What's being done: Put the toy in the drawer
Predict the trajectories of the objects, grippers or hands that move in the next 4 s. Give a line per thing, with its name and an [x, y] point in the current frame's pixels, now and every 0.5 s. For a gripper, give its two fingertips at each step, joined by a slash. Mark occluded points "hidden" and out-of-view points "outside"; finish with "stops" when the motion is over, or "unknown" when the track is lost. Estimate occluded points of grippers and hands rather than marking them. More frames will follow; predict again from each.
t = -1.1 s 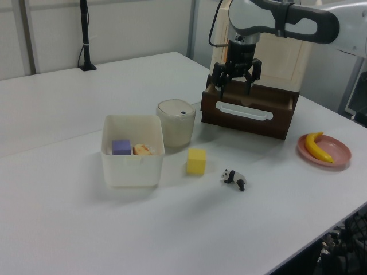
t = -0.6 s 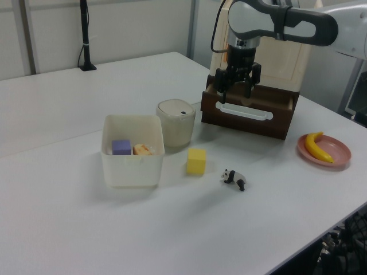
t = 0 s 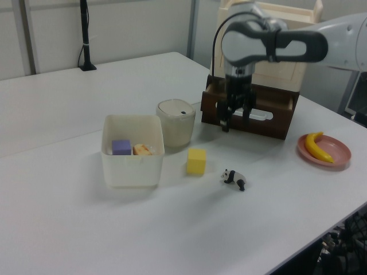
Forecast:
toy panda: [234, 179] [234, 179] [234, 179] [233, 165] [238, 105] [249, 77] [249, 92] [245, 102] [245, 103]
gripper: [245, 123]/[226, 132] [243, 154]/[230, 165] [236, 173]/[230, 181] [233, 166]/[229, 172] [241, 101]/[236, 105] [252, 71]/[247, 76] [254, 89]/[249, 95] [254, 87]/[244, 97] [244, 95]/[228, 104]

